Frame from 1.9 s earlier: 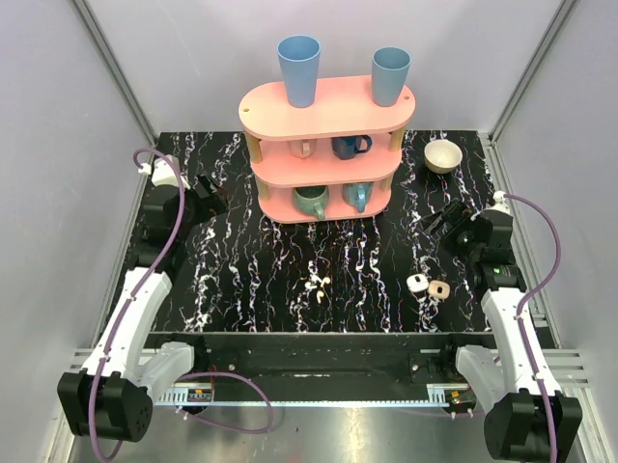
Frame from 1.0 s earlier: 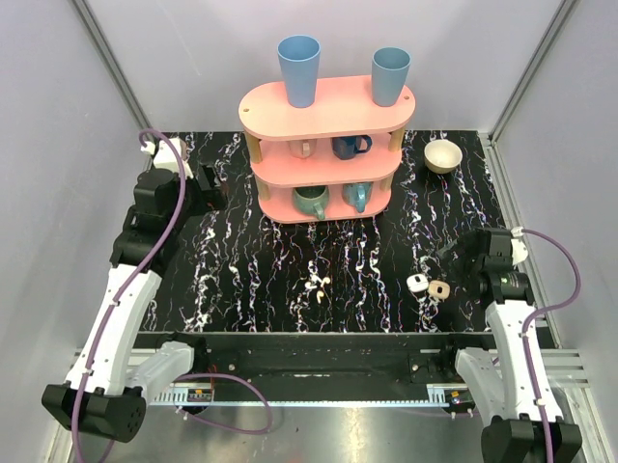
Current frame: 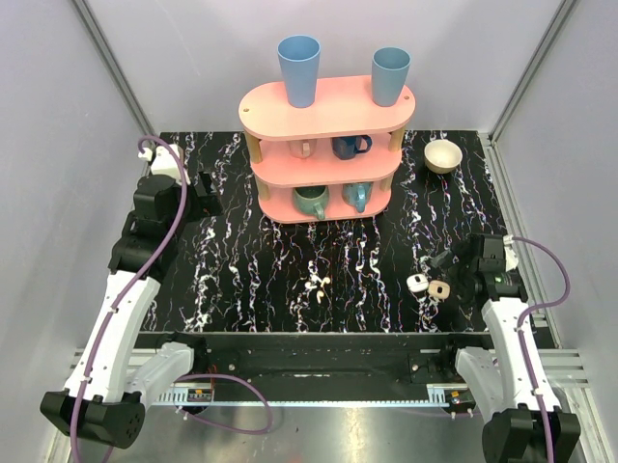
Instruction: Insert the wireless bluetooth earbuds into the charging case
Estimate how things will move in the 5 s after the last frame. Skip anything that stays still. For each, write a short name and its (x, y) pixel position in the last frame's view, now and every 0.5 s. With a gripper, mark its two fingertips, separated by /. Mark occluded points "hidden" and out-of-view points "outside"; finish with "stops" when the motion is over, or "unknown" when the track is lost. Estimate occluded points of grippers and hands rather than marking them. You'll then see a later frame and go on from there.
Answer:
right gripper: (431, 261)/(448, 278) (436, 258)/(447, 292) (443, 257)/(444, 301) (445, 261)/(441, 302) (443, 264)/(438, 302) (454, 264)/(449, 301) (449, 264)/(444, 303) (450, 264)/(444, 300) (449, 267)/(444, 300) (446, 272)/(444, 296) (445, 275)/(444, 294)

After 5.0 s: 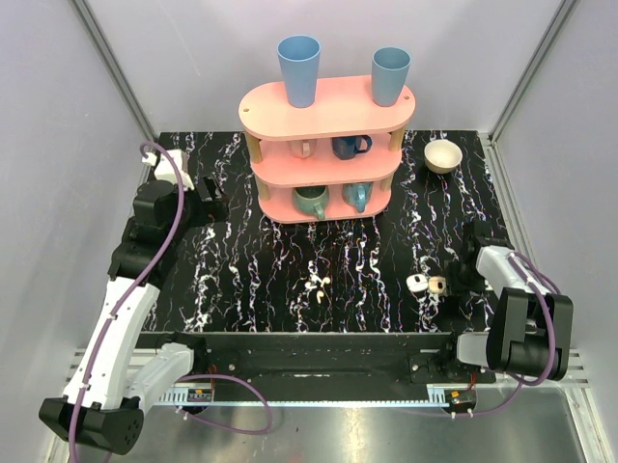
beige earbud charging case: (437, 286) (441, 248) (427, 232) (418, 220) (418, 213) (417, 209) (416, 208) stops
left gripper: (227, 200)/(210, 177) (266, 210)/(236, 193) (326, 230)/(301, 207) (371, 237)/(346, 212) (393, 225)/(372, 201) (409, 225)/(389, 203) (419, 224)/(403, 206) (421, 222)/(407, 206) (420, 219)/(407, 205) (420, 216)/(407, 204) (421, 213)/(407, 203)
right gripper: (445, 275)/(444, 294) (448, 239)/(448, 256) (435, 224)/(431, 242) (427, 211)/(421, 232) (426, 204)/(420, 226) (425, 199)/(420, 222) (424, 197)/(420, 220) stops

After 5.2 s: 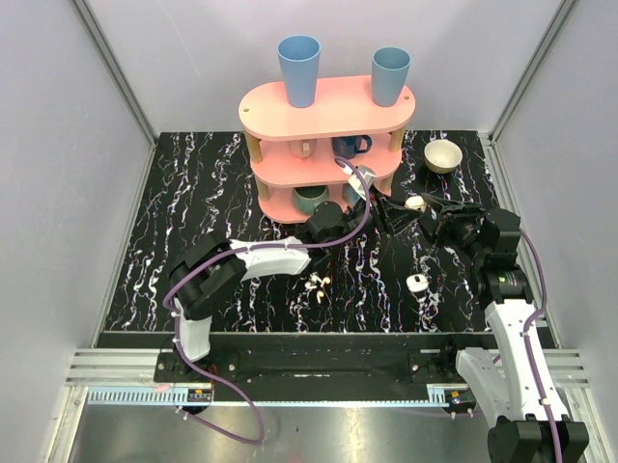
beige earbud charging case: (415, 205) (415, 205) (415, 205) (415, 205) (414, 205) (413, 205) (413, 205) (414, 203) (414, 201) (402, 203) (341, 212)
left gripper: (421, 212)/(408, 203) (422, 211)/(408, 202) (422, 212)/(407, 202) (421, 213)/(407, 203) (421, 214)/(407, 204) (420, 212)/(407, 204) (420, 212)/(407, 203) (421, 209)/(407, 202) (421, 209)/(408, 201) (408, 210)/(396, 202) (347, 219)/(335, 210)
right gripper: (422, 195)/(418, 217) (421, 195)/(418, 217) (420, 195)/(418, 217) (420, 195)/(418, 218) (419, 195)/(418, 218) (419, 195)/(417, 218) (419, 195)/(417, 218) (420, 193)/(417, 215) (420, 192)/(417, 214) (420, 186)/(421, 214) (413, 179)/(433, 201)

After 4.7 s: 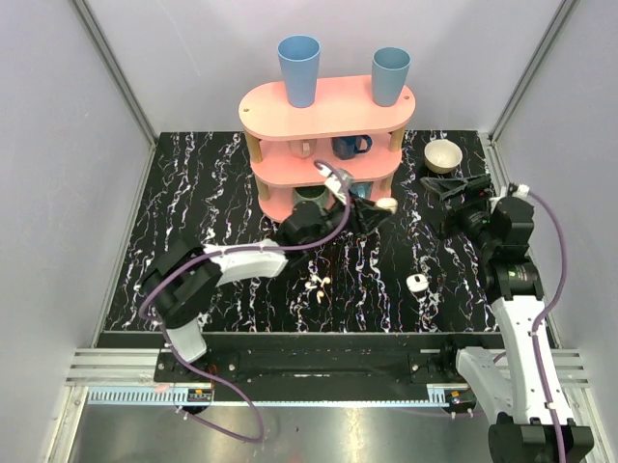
beige earbud charging case: (386, 205) (337, 223) (328, 247) (319, 253) (312, 243) (311, 241) (311, 241) (311, 239) stops
left gripper: (391, 212)/(380, 204) (343, 231)/(331, 220) (332, 255)/(323, 242) (324, 262)/(314, 247) (317, 252)/(308, 238) (316, 250)/(306, 236) (316, 249)/(306, 236) (316, 248)/(306, 235) (316, 247)/(305, 233) stops
right gripper: (421, 180)/(427, 216) (401, 195)/(417, 213) (376, 228)/(382, 238) (352, 243)/(354, 247) (330, 241)/(332, 246) (320, 238)/(322, 243) (316, 233)/(318, 239) (311, 228)/(315, 234) (306, 223)/(312, 230) (306, 223)/(314, 234) (307, 226)/(318, 239)

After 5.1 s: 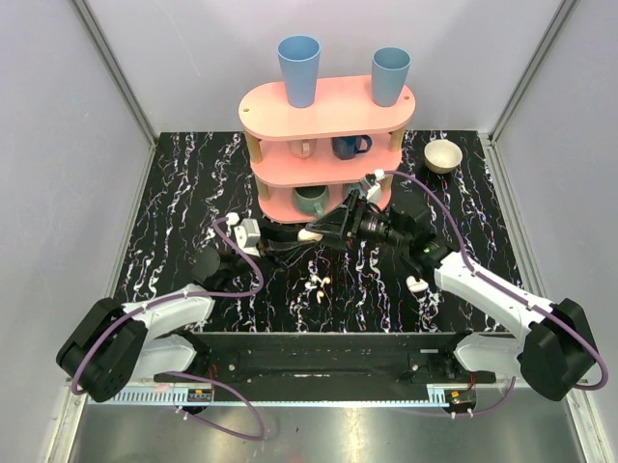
right gripper: (307, 226)/(319, 239) (308, 226)/(319, 239) (309, 226)/(320, 238) (316, 222)/(323, 231) (322, 221)/(327, 227) (327, 233)/(330, 237) (327, 233)/(329, 238) (324, 230)/(327, 235) stops

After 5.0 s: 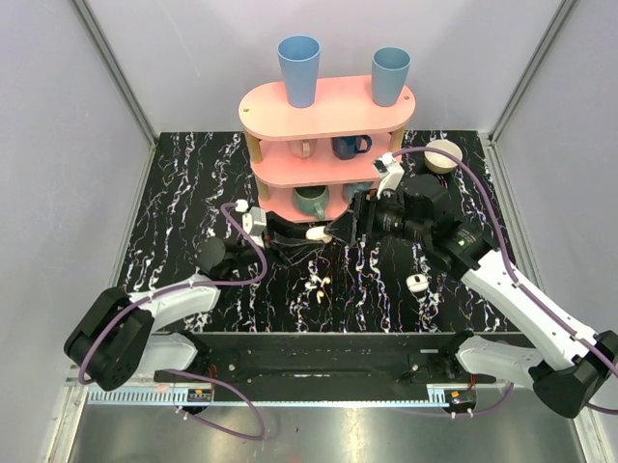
beige earbud charging case: (319, 234) (319, 229) (318, 230) (316, 235) (309, 235) (291, 235) (274, 234) stops
left gripper: (324, 243)/(313, 230) (323, 238)/(312, 225) (323, 240)/(312, 226) (322, 248)/(310, 233) (316, 248)/(303, 234) (298, 246)/(284, 236) (281, 245)/(267, 237) stops
right gripper: (324, 229)/(327, 233) (323, 231)/(325, 236) (321, 231)/(324, 235) (317, 226)/(321, 231) (318, 227)/(322, 232) (328, 243)/(334, 248) (337, 259)/(345, 264) (328, 267)/(338, 276) (321, 269)/(333, 279) (320, 273)/(330, 283) (321, 276)/(329, 284)

